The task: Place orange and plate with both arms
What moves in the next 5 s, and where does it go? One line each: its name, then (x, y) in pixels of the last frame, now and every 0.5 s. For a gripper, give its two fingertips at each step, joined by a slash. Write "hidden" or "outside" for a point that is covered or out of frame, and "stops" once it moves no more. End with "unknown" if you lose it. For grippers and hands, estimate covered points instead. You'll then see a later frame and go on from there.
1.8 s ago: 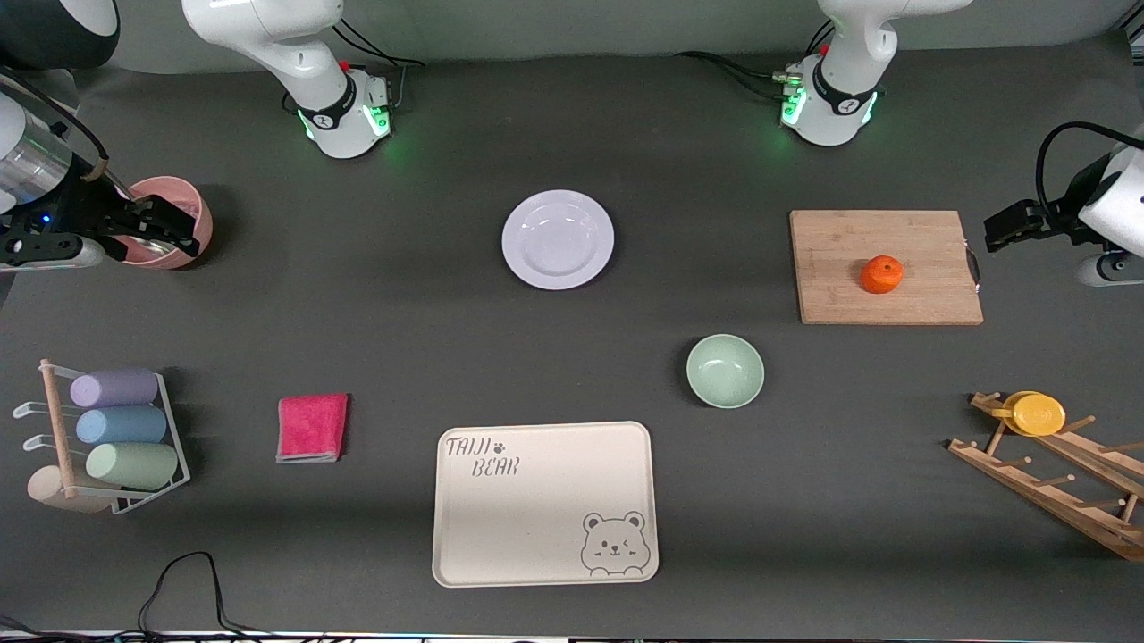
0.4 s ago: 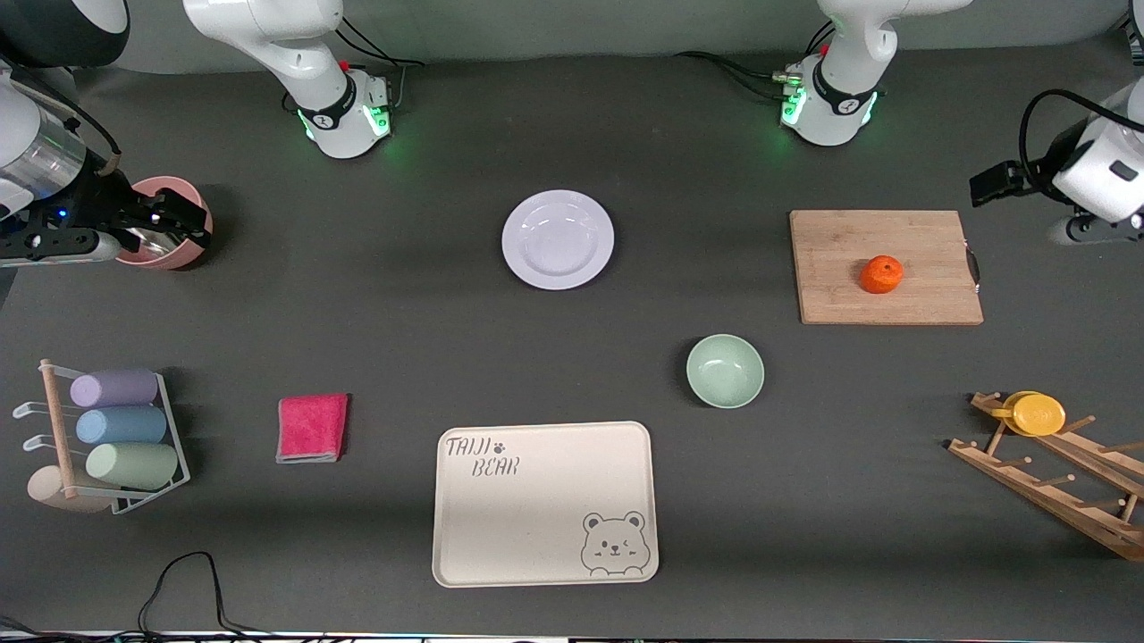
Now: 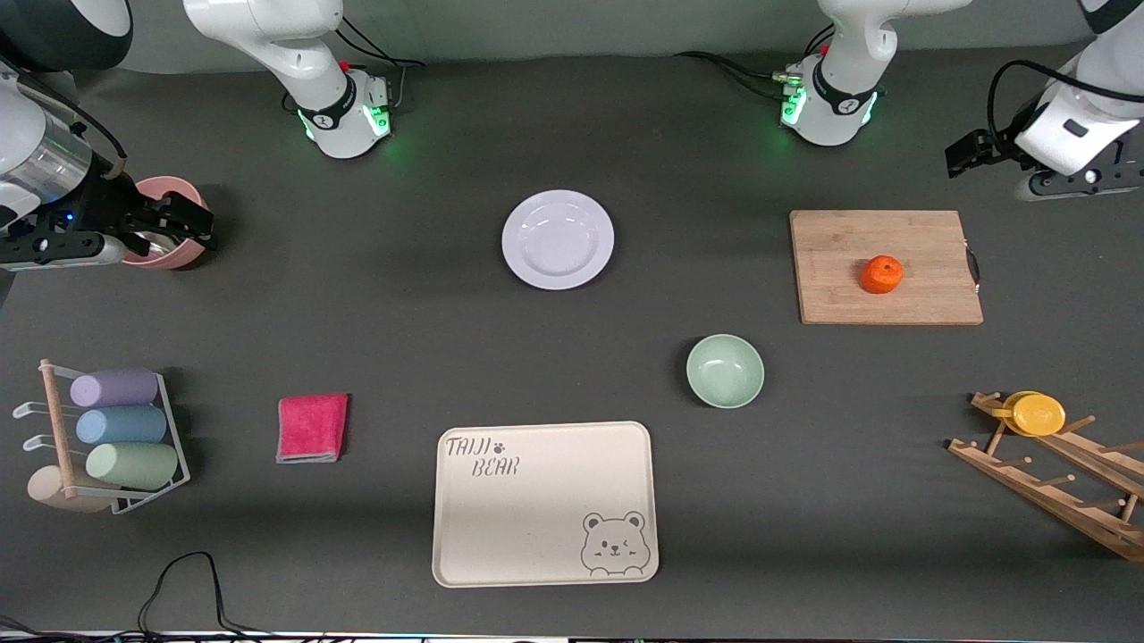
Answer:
orange: (881, 273) (881, 273) (881, 273) (881, 273) (881, 273) (881, 273) (900, 262) (936, 221) (970, 177) (747, 201) hidden
robot's left gripper: (953, 172)/(1020, 165) (913, 214)/(970, 209) (882, 261)/(933, 258) (866, 277)/(913, 274) (862, 283)/(908, 281) (867, 284)/(899, 283) (879, 275)/(912, 274) (952, 230)/(996, 228) (955, 190)/(1003, 189) (731, 213)/(773, 205) (589, 227)/(623, 215)
robot's right gripper: (151, 251)/(214, 246) (218, 266)/(269, 259) (289, 264)/(328, 255) (317, 273)/(351, 260) (334, 273)/(364, 260) (343, 270)/(371, 257) (350, 265)/(377, 253) (362, 266)/(389, 250) (365, 267)/(391, 252) (373, 272)/(397, 257) (375, 276)/(400, 262)

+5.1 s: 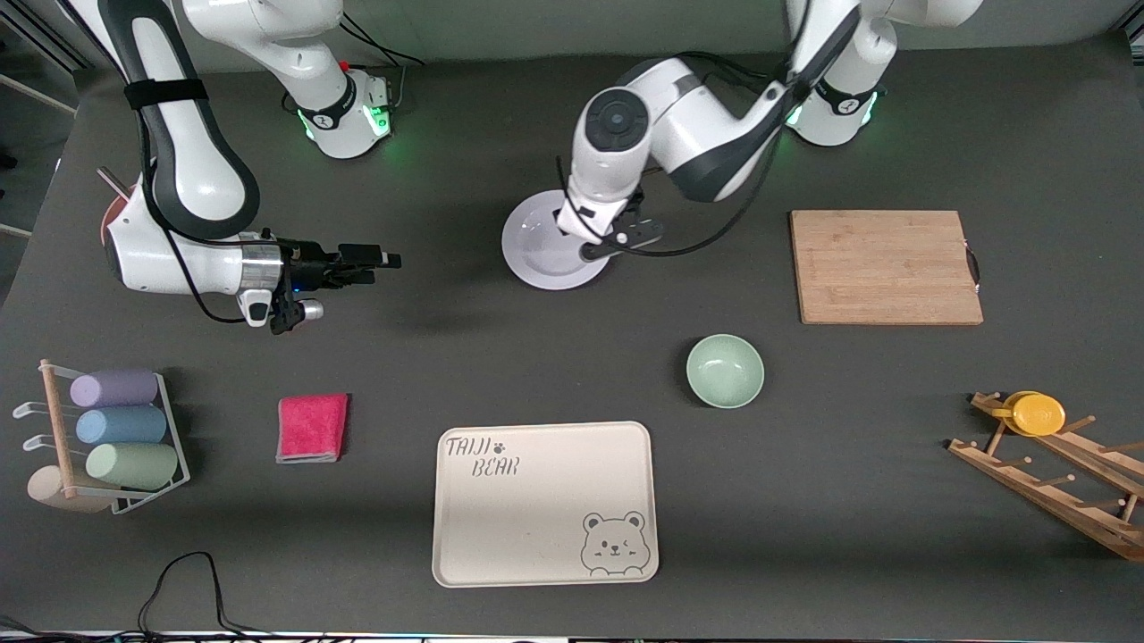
orange: hidden hidden hidden hidden hidden (561, 236) (561, 236) (561, 236) (566, 242) (574, 271) (572, 340)
pale lavender plate: (558, 239) (558, 239) (558, 239) (558, 239) (558, 239) (558, 239) (558, 239) (558, 239) (562, 244) (564, 271) (551, 338)
robot's left gripper: (577, 229)/(610, 218) (548, 237)/(577, 225) (544, 241)/(572, 230) (542, 250)/(583, 232) (609, 274)/(660, 257) (800, 278)/(864, 268) (950, 269)/(1019, 266) (969, 258)/(1044, 255) stops
robot's right gripper: (375, 276)/(400, 262) (383, 275)/(407, 261) (387, 276)/(411, 263) (398, 287)/(419, 270) (426, 294)/(442, 278) (469, 273)/(484, 258) (491, 262)/(506, 245) (509, 257)/(520, 243) (522, 250)/(523, 248) (525, 275)/(526, 274) (495, 336)/(495, 335)

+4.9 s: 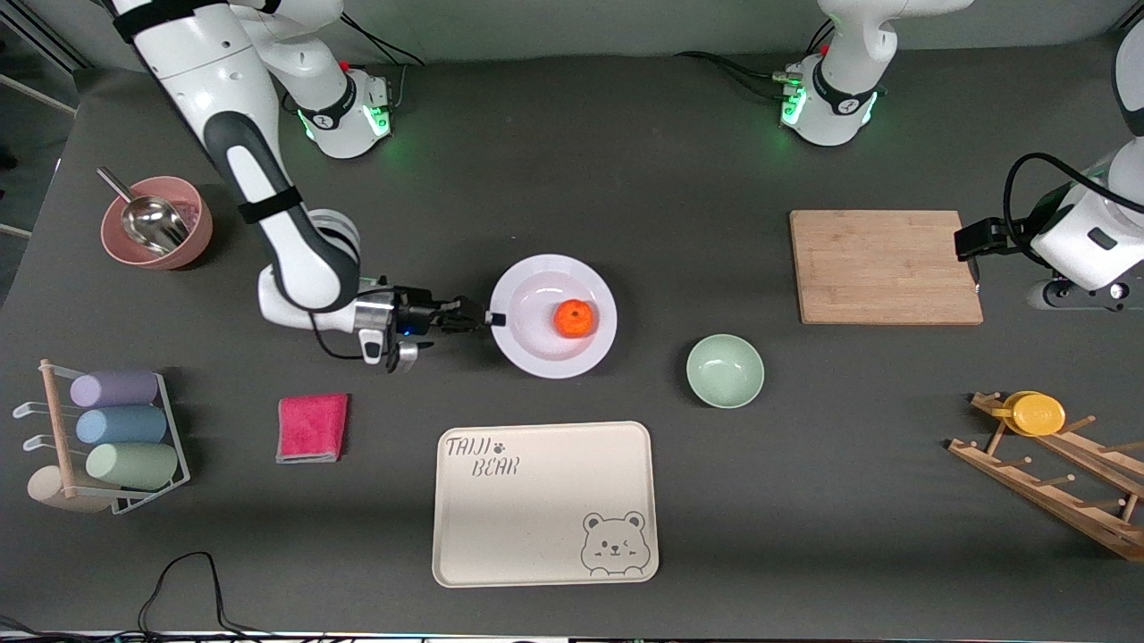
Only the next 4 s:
orange: (574, 318) (565, 399) (556, 481) (553, 498) (551, 512) stops
pale lavender plate: (554, 316) (544, 399) (533, 482) (531, 499) (529, 511) stops
robot's left gripper: (963, 254)/(1039, 252) (959, 250)/(1034, 249) (957, 248)/(1032, 247) (956, 246)/(1032, 245) (956, 243)/(1031, 241) (956, 243)/(1031, 241) (956, 242)/(1032, 241) (958, 237)/(1035, 235) (955, 232)/(1032, 229)
robot's right gripper: (504, 322)/(505, 322) (467, 397)/(468, 396) (478, 480)/(479, 480) (468, 516)/(468, 516) (476, 512)/(477, 511) (455, 506)/(475, 496) (390, 525)/(429, 507) (306, 473)/(353, 456) (200, 341)/(260, 332)

